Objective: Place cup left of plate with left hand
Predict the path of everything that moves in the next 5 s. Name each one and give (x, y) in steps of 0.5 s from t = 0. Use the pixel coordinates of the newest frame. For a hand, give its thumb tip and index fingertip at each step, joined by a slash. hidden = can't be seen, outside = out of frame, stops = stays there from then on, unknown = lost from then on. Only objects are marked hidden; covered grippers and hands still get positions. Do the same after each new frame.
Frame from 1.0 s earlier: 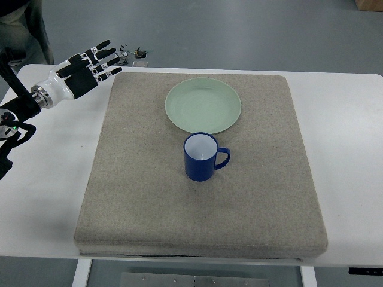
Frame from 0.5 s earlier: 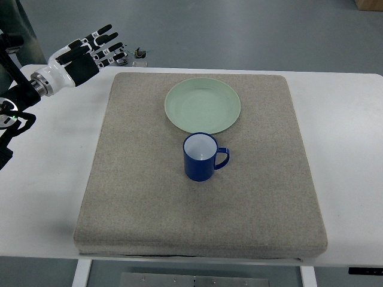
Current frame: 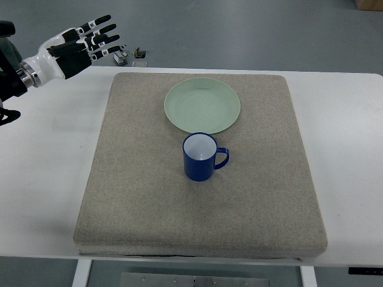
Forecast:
blue mug: (202, 157) (202, 157) (202, 157) (202, 157) (202, 157) (202, 157) (202, 157) (201, 149) (200, 141) (161, 99) (140, 99)
black and white robot hand: (86, 46)/(111, 17) (131, 105)/(141, 59) (162, 153)/(175, 106) (180, 160)/(191, 116) (191, 165)/(202, 121) (199, 168)/(211, 124) (201, 168)/(214, 127) (201, 158)/(213, 123) (200, 148)/(212, 117) (165, 104)/(169, 72) (145, 101)/(144, 75)

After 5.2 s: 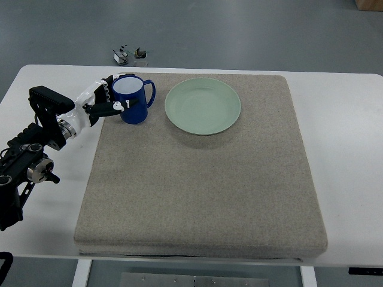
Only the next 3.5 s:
black and white robot hand: (138, 100)/(135, 75) (137, 101)/(133, 76) (128, 98)/(125, 70) (108, 90)/(112, 54) (89, 82)/(99, 38) (86, 69)/(101, 34) (83, 55)/(102, 29) (81, 42)/(104, 25)

